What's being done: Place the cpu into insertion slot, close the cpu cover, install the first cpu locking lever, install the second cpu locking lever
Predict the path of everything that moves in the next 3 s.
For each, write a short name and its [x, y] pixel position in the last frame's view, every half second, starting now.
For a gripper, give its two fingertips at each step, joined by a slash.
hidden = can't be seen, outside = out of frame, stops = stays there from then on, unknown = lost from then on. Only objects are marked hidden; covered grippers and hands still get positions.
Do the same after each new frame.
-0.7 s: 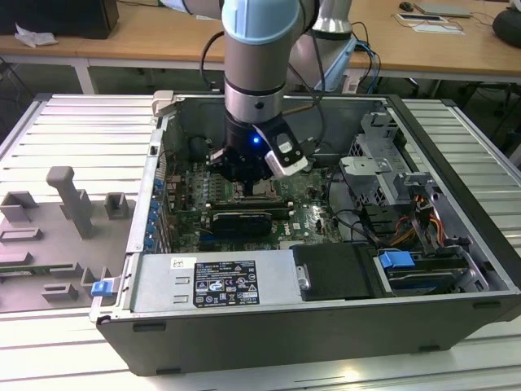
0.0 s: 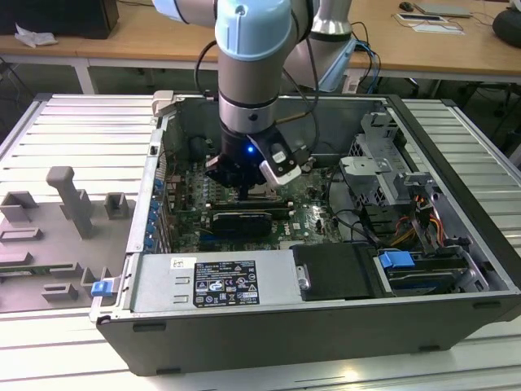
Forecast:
gripper: [243, 198]/[243, 198] [239, 200]/[239, 200] [237, 200]/[236, 200] [236, 202]/[235, 202] [233, 201]/[233, 201] stops

